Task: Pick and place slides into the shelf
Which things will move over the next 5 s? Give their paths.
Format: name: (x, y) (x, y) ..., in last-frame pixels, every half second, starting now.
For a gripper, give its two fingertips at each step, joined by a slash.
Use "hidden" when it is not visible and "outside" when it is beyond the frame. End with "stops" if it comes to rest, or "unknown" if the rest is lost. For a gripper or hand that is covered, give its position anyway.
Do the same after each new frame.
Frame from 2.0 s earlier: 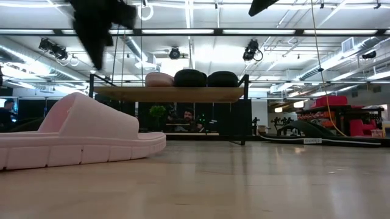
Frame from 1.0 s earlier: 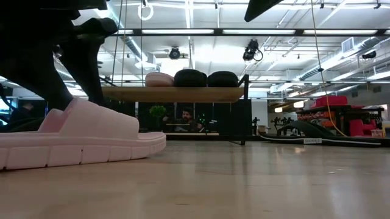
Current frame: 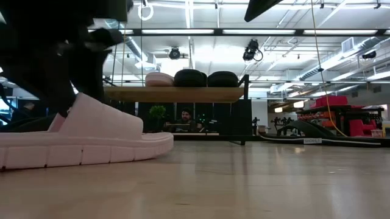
pink slide: (82, 135) (79, 77) (118, 14) (129, 36) (130, 56) (127, 74) (114, 80) (118, 79) stops
wooden shelf with black frame: (169, 103) (169, 103) (169, 103) (169, 103) (169, 103) (166, 103) (156, 103) stops
pink slide: (160, 80) (160, 80) (160, 80) (160, 80) (160, 80) (157, 80) (147, 80) stops
robot's left gripper: (98, 113)/(79, 124) (94, 67)/(93, 68) (136, 12)/(136, 12) (124, 36)/(125, 36) (128, 59)/(128, 60) (127, 73)/(128, 73) (125, 77)/(125, 78) (126, 81)/(127, 83) (117, 69)/(118, 74) (107, 55)/(107, 54) (44, 76)/(43, 77)
robot's right gripper: (246, 20)/(247, 20) (247, 20)/(247, 20) (246, 20)/(247, 20) (246, 19)/(247, 19) (246, 19)/(247, 19) (249, 18)/(250, 18) (253, 9)/(253, 9) (252, 11)/(253, 11) (251, 12)/(252, 12) (250, 16)/(251, 16) (250, 16)/(250, 16)

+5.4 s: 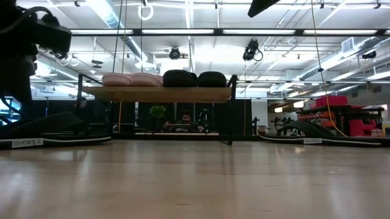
black flip-flop with white stripe: (46, 134) (46, 134) (46, 134) (69, 133) (99, 132) (134, 129) (145, 132) (146, 134) (146, 134) (146, 134) (151, 134)
robot's left gripper: (27, 100)/(27, 103) (23, 114)/(23, 117) (24, 116)/(24, 124) (27, 129)/(27, 135) (90, 129)/(90, 129) (150, 120)/(151, 120) (157, 123)/(159, 123) (156, 124)/(164, 121) (125, 132)/(125, 132) (119, 132)/(119, 132) (140, 135)/(140, 135)
robot's right gripper: (250, 16)/(250, 16) (249, 17)/(250, 17) (248, 19)/(249, 19) (248, 22)/(248, 21) (246, 27)/(247, 26) stops

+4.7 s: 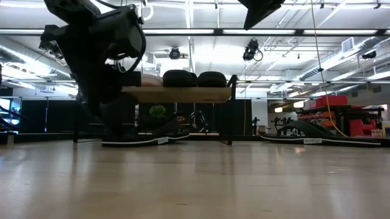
black flip-flop with white stripe: (146, 134) (154, 134) (155, 135) (159, 136) (159, 136) (156, 135) (152, 134) (148, 134) (144, 134) stops
robot's left gripper: (120, 137)/(121, 137) (145, 133)/(145, 133) (149, 134)/(149, 134) (163, 106)/(163, 106) (170, 138)/(170, 138) (155, 141)/(155, 141) (147, 141)/(147, 141) (137, 139)/(137, 140) (143, 92)/(144, 92) (137, 33)/(137, 32) (134, 36)/(134, 35)
robot's right gripper: (246, 29)/(247, 29) (246, 29)/(246, 29) (246, 29)/(246, 29) (246, 29)/(246, 29) (246, 29)/(246, 29) (246, 29)/(246, 29) (246, 29)/(246, 29) (246, 31)/(247, 30) (283, 74)/(284, 73) (287, 90)/(288, 87) (310, 115)/(315, 108)

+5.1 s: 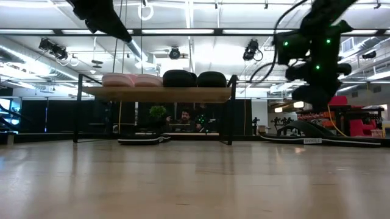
black flip-flop with white stripe: (319, 136) (319, 136) (319, 136) (315, 127) (308, 111) (320, 93) (219, 125) (216, 124) (212, 123) (210, 126) (209, 132)
robot's left gripper: (130, 39)/(131, 39) (130, 40)/(130, 39) (134, 38)/(134, 37) (135, 36)/(135, 35) (135, 36)/(135, 35) (135, 35)/(136, 34) (141, 26)/(142, 26) (132, 22)/(132, 21) (128, 20)/(127, 19) (127, 20)/(127, 19) (118, 15)/(118, 14)
robot's right gripper: (318, 115)/(323, 109) (295, 107)/(301, 107) (306, 125)/(313, 123) (304, 137)/(309, 136) (286, 105)/(287, 106) (280, 75)/(281, 75) (192, 101)/(192, 101) (189, 109)/(191, 110) (187, 108)/(192, 109) (186, 109)/(191, 110) (204, 111)/(208, 113)

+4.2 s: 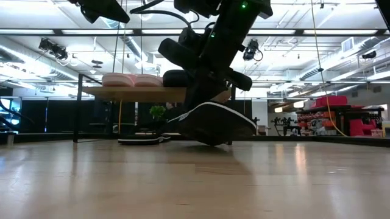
black flip-flop with white stripe: (210, 123) (210, 129) (209, 135) (206, 139) (193, 137) (190, 136) (190, 136) (194, 136) (199, 135) (201, 134) (203, 134)
robot's left gripper: (128, 19)/(127, 19) (124, 20)/(124, 19) (114, 12)/(113, 10) (111, 9)/(110, 8) (111, 9)/(111, 8) (111, 9)/(111, 8) (111, 9)/(111, 8) (113, 11)/(113, 10) (111, 15)/(110, 13) (109, 17)/(109, 16) (109, 17)/(109, 17)
robot's right gripper: (186, 107)/(191, 109) (188, 108)/(193, 109) (219, 112)/(221, 112) (228, 140)/(229, 140) (200, 139)/(201, 140) (197, 131)/(197, 131) (180, 125)/(181, 125) (181, 140)/(181, 140) (194, 141)/(194, 141) (201, 138)/(201, 138) (203, 131)/(203, 131)

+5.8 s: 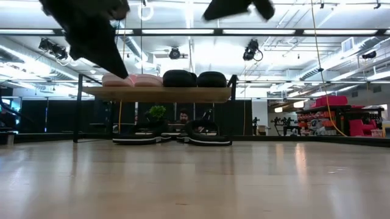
black flip-flop with white stripe: (142, 134) (142, 134) (142, 134) (143, 134) (150, 134) (156, 134) stops
robot's left gripper: (125, 75)/(125, 75) (130, 109)/(130, 109) (131, 120)/(131, 120) (130, 134)/(130, 135) (149, 137)/(149, 137) (152, 138)/(153, 138) (164, 101)/(166, 100) outside outside outside outside
robot's right gripper: (201, 26)/(201, 26) outside (233, 7)/(233, 7) (233, 8)/(233, 8) (233, 8)/(233, 9) (233, 8)/(233, 9) (233, 9)/(233, 9) outside outside outside outside

